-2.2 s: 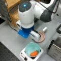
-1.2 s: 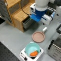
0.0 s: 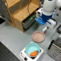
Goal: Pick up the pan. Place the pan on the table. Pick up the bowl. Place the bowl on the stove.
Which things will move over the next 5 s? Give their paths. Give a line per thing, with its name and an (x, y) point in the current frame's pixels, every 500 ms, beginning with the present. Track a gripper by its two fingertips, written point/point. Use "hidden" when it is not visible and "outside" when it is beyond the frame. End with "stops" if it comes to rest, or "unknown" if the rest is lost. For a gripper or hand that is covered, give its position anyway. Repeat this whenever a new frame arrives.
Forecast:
pink pan with white handle: (39, 36) (39, 36) (39, 36) (39, 36) (39, 36) (39, 36) (39, 36) (38, 35) (38, 33) (37, 30) (35, 28)
gripper: (41, 23)/(47, 27) (42, 23)/(47, 28) (42, 24)/(48, 28) (42, 26)/(47, 30) (41, 28)/(47, 32) (41, 27)/(46, 31) (42, 29)/(45, 30) (43, 29)/(44, 30) (44, 26)/(45, 27) (42, 23)/(44, 24) (41, 19)/(42, 20)

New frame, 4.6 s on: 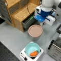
pink pan with white handle: (36, 30) (35, 27) (33, 28) (27, 27) (18, 31) (12, 35) (10, 39) (10, 41) (10, 42) (11, 42) (12, 42)
gripper: (42, 23)/(43, 24) (41, 19)/(42, 20) (39, 19)/(41, 20) (33, 19)/(34, 20) (23, 21)/(25, 22) (18, 25)/(19, 25) (16, 30)/(17, 31) (15, 32)/(17, 33) (15, 33)/(17, 34) (16, 33)/(18, 34) (17, 33)/(18, 34)

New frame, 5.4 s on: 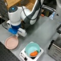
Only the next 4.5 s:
pink pan with white handle: (12, 42) (14, 42) (14, 42) (15, 42) stops
gripper: (17, 33)/(19, 34) (19, 34)/(21, 34) (19, 34)/(21, 34) (19, 33)/(21, 35) (17, 32)/(23, 36) (17, 32)/(23, 35) (17, 30)/(24, 33) (17, 30)/(24, 34) (16, 29)/(24, 33) (19, 27)/(27, 31)

